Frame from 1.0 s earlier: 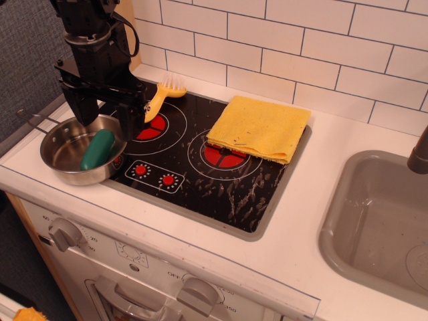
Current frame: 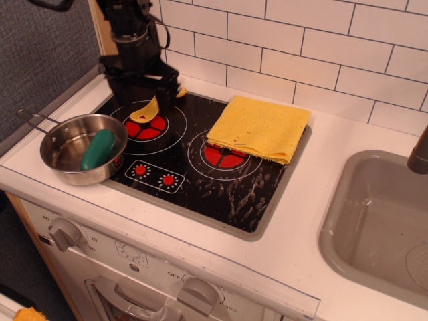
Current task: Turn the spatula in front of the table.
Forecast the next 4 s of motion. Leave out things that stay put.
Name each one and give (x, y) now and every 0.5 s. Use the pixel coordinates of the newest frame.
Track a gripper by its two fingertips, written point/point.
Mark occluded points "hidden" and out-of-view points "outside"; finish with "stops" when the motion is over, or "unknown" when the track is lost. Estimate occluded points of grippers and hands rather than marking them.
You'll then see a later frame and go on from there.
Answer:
yellow dish brush with white bristles: (158, 100) (158, 100) (154, 98) (164, 115) (173, 132) (181, 153) (184, 190) (185, 205) (185, 205)
black robot gripper: (124, 108)/(165, 117) (127, 113)/(162, 121) (128, 114)/(150, 121) (134, 131)/(158, 141) (140, 149)/(167, 162) (145, 171)/(175, 186) (147, 210)/(180, 227) (139, 212)/(181, 232) (128, 194)/(175, 213)

